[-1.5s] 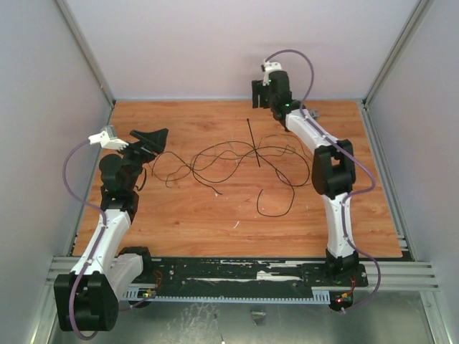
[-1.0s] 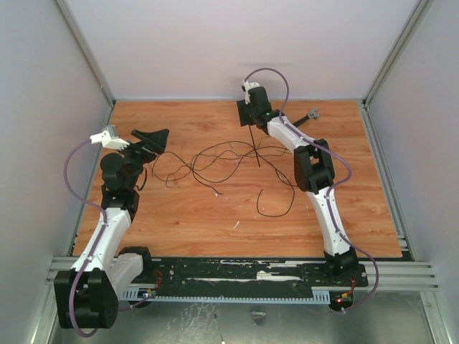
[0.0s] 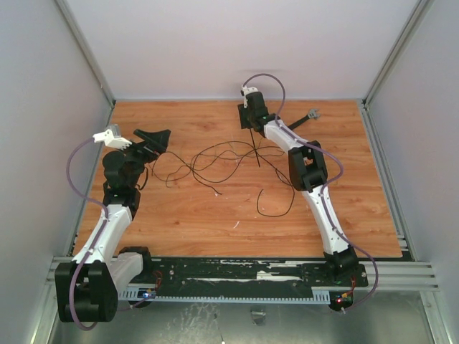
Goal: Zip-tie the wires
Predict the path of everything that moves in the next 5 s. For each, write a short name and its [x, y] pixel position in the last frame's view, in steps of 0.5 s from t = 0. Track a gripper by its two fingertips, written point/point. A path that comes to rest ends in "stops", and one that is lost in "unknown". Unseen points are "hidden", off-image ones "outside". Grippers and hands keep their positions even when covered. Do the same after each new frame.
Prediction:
black zip tie: [254, 143] [254, 143] [254, 143] [254, 142] [251, 115] [253, 111] [260, 130] [266, 151] [264, 156] [261, 155] [260, 157]
left gripper: [170, 130]/[164, 151] [171, 131]/[165, 152] [171, 132]/[165, 152] [171, 132]/[166, 152] [172, 132]/[166, 152] [184, 128]/[179, 146] [204, 120]/[201, 136] [236, 129]/[223, 148] [255, 127]/[246, 144] [263, 136]/[254, 148] [261, 138]/[256, 145]
right gripper: [242, 128]/[252, 128] [244, 127]/[251, 126] [246, 125]/[250, 125] [246, 124]/[249, 124] [244, 93]/[247, 93] [244, 82]/[246, 83] [245, 92]/[246, 95] [251, 114]/[252, 119] [251, 119]/[252, 124] [247, 116]/[247, 120] [246, 114]/[247, 118]

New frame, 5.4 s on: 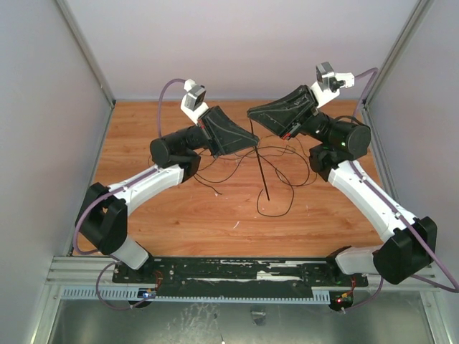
black zip tie: [259, 158] [255, 152] [253, 127] [231, 108] [222, 106] [224, 115] [227, 125] [231, 135] [232, 145] [232, 146] [233, 148]
left gripper: [259, 139]/[258, 143] [255, 135]/[254, 139] [254, 113]/[253, 116] [232, 94]/[231, 97] [224, 93]/[224, 96] [226, 102]/[225, 105] [229, 112]/[229, 115] [233, 122]/[232, 124] [234, 133]/[233, 135] stops
right gripper: [247, 111]/[248, 115] [252, 101]/[252, 108] [277, 83]/[268, 95] [297, 100]/[281, 107] [304, 110]/[285, 116] [298, 124]/[281, 126] [287, 144]/[272, 140] [277, 165]/[264, 153] [263, 177]/[252, 170] [246, 179]/[237, 175] [236, 168]/[232, 165]

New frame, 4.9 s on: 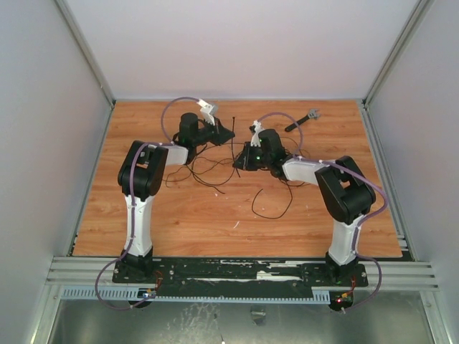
black zip tie: [233, 148] [234, 152] [234, 153] [235, 153] [235, 154] stops
right gripper: [237, 168]/[232, 166] [232, 163]/[229, 161] [234, 166]/[231, 164] [245, 175]/[236, 171] [243, 161]/[234, 156] [240, 145]/[232, 140] [237, 130]/[230, 125] [237, 128]/[232, 124] stops

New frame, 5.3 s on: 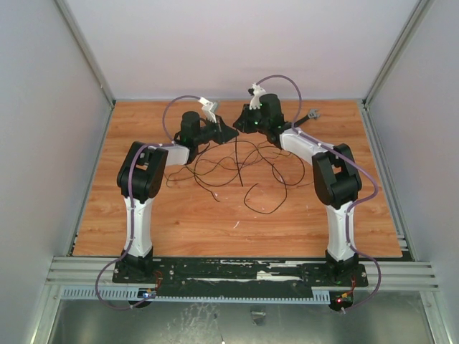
right gripper: [235, 128]/[232, 125] [258, 140]/[249, 128] [269, 152]/[262, 156] [259, 154]/[255, 171] [247, 153]/[245, 168] [238, 154]/[239, 166] [234, 156]/[236, 167] [233, 157]/[236, 167] [232, 159]/[235, 168] [230, 161]/[234, 169] [229, 165]/[233, 171]

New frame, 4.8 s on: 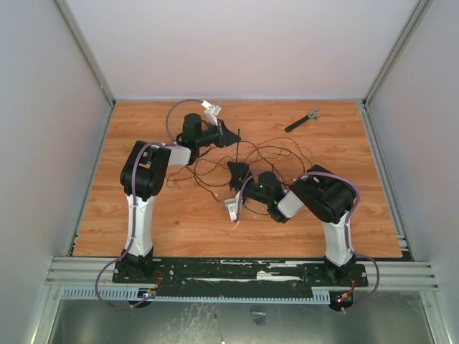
right gripper: [229, 163]/[233, 170] [229, 167]/[233, 172] [231, 179]/[234, 181] [233, 182]/[240, 184] [234, 184]/[247, 187] [237, 184]/[252, 188] [245, 164]/[247, 179] [253, 145]/[242, 170] [256, 135]/[248, 157] [245, 158]/[246, 175] [246, 159]/[246, 174]

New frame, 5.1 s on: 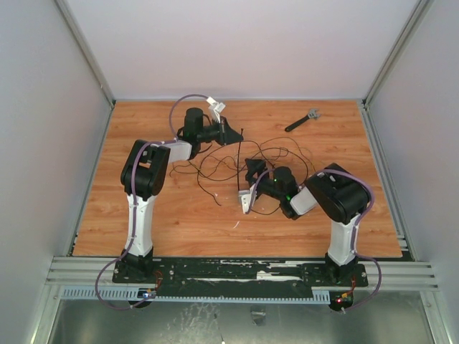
left gripper: [244, 137]/[243, 139] [244, 138]/[243, 140] [244, 138]/[244, 140] [245, 138]/[244, 140] [245, 139]/[244, 141] [245, 139]/[244, 141] [245, 139]/[244, 141] [244, 140]/[243, 142] [243, 142]/[242, 145] [241, 145]/[240, 147] [240, 146]/[239, 148]
right gripper: [246, 159]/[246, 174] [241, 159]/[242, 171] [234, 164]/[238, 171] [233, 169]/[236, 172] [234, 174]/[236, 176] [234, 178]/[236, 180] [234, 180]/[236, 181] [234, 179]/[236, 180] [236, 172]/[238, 173] [238, 164]/[239, 166] [239, 158]/[240, 161]

